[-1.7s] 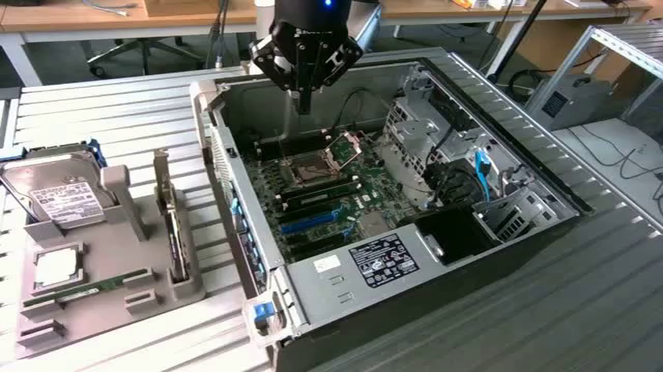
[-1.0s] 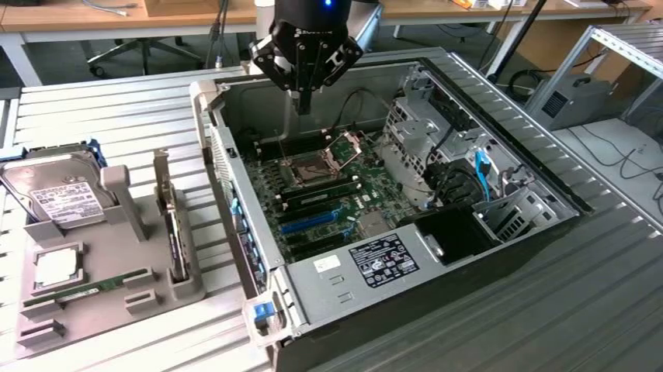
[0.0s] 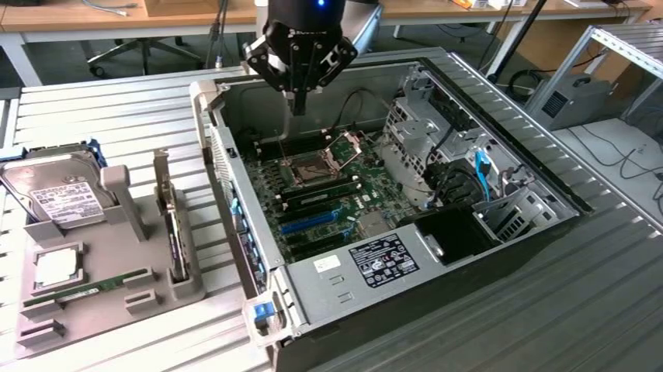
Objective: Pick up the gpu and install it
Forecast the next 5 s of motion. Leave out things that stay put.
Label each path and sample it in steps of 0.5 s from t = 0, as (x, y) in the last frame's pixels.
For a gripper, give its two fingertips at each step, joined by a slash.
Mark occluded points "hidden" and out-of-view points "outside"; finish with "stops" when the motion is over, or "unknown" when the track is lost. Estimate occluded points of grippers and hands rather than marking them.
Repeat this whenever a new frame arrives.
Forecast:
gripper: (298, 107)/(298, 107) (287, 109)/(287, 109) (274, 111)/(273, 111) (263, 113)/(262, 113) (252, 115)/(252, 115) (235, 118)/(235, 118) (212, 122)/(212, 122) (196, 124)/(195, 124) (178, 127)/(178, 127) (159, 131)/(158, 131) (154, 131)/(153, 132)

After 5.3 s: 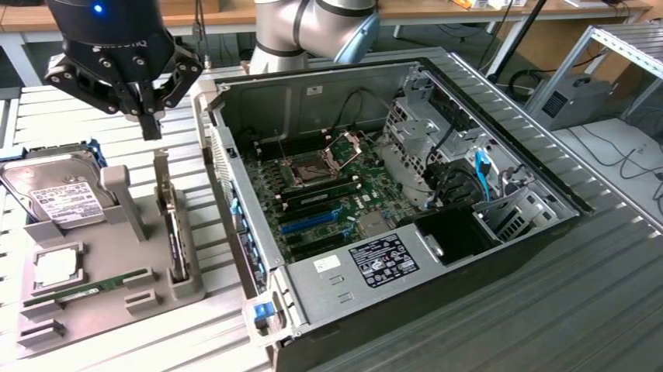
gripper: (154, 131)/(153, 132) (152, 133)/(152, 133) (150, 138)/(149, 138) (146, 143)/(145, 143) (144, 147)/(144, 147) (144, 151)/(143, 151) (143, 153)/(142, 153) (143, 153)/(142, 153) (143, 153)/(142, 153) (143, 153)/(142, 153) (157, 151)/(128, 155)

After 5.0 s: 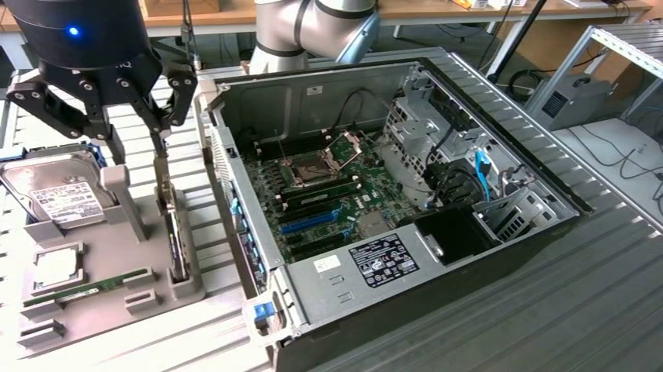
gripper: (157, 151)/(128, 155) (162, 149)/(122, 156) (163, 151)/(123, 157) (165, 156)/(125, 162) (167, 163)/(128, 169) (169, 169)/(131, 175) (171, 175)/(134, 181) (173, 181)/(136, 187) (174, 185)/(139, 192) (176, 191)/(141, 198) (177, 195)/(143, 202)

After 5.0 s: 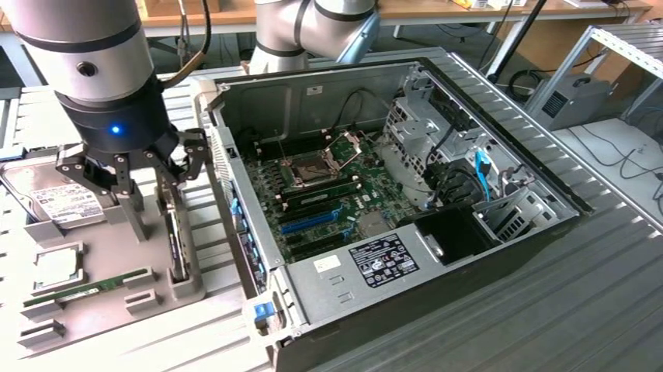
gripper: (177, 195)/(143, 202) (178, 198)/(145, 205) (180, 203)/(147, 210) (182, 208)/(149, 214) (183, 211)/(151, 217) (183, 212)/(151, 219) (185, 213)/(153, 220) (187, 213)/(156, 220) (188, 217)/(158, 224) (189, 221)/(159, 228) (190, 224)/(160, 230)

